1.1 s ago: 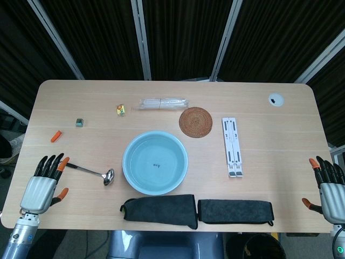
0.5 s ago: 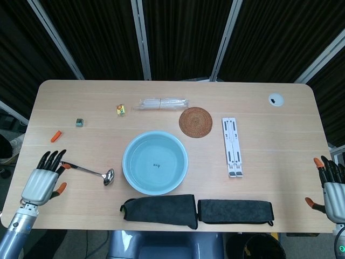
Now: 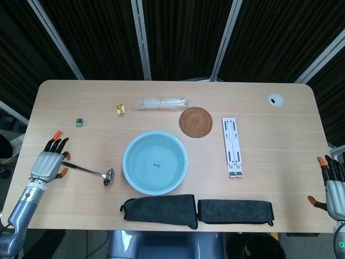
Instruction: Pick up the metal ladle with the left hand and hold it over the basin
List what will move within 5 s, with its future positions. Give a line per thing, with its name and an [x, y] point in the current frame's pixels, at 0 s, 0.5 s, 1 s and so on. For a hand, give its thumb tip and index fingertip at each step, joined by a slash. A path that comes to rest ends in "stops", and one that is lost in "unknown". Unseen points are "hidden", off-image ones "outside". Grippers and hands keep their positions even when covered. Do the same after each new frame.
metal ladle with black handle: [90, 173] [90, 173] [90, 173] [90, 173] [90, 172] [92, 172] [95, 171] [95, 171] [93, 175] [94, 180] [97, 183]
left robot hand: [67, 169]/[69, 159] [75, 172]/[76, 164] [72, 172]/[73, 166] [73, 169]/[75, 164] [79, 169]/[80, 164] [82, 169]/[82, 165] [82, 168]/[82, 165] [80, 169]/[80, 165] [77, 173]/[78, 169] [78, 176]/[79, 173] [81, 178]/[82, 174]
right robot hand: [308, 196]/[318, 158] [314, 196]/[325, 157] [314, 196]/[325, 157] [314, 195]/[325, 156] [315, 195]/[327, 156] [316, 195]/[328, 156] [315, 196]/[327, 157] [314, 197]/[326, 157] [314, 197]/[326, 158] [315, 198]/[329, 158] [317, 199]/[332, 159]

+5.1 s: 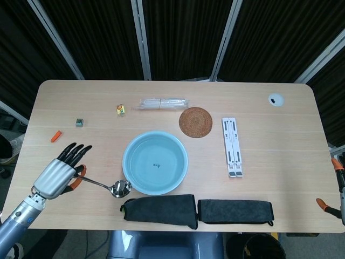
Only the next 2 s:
metal ladle with black handle: [98, 184] [109, 167] [133, 161] [141, 162] [140, 161]
left robot hand: [81, 178]/[82, 175] [94, 161]/[95, 158] [118, 154]/[119, 151] [127, 154]/[128, 151] [125, 155]/[126, 153]
right robot hand: [317, 199]/[333, 159] [320, 198]/[338, 157] [322, 197]/[339, 156] [325, 197]/[343, 156] [325, 197]/[343, 156]

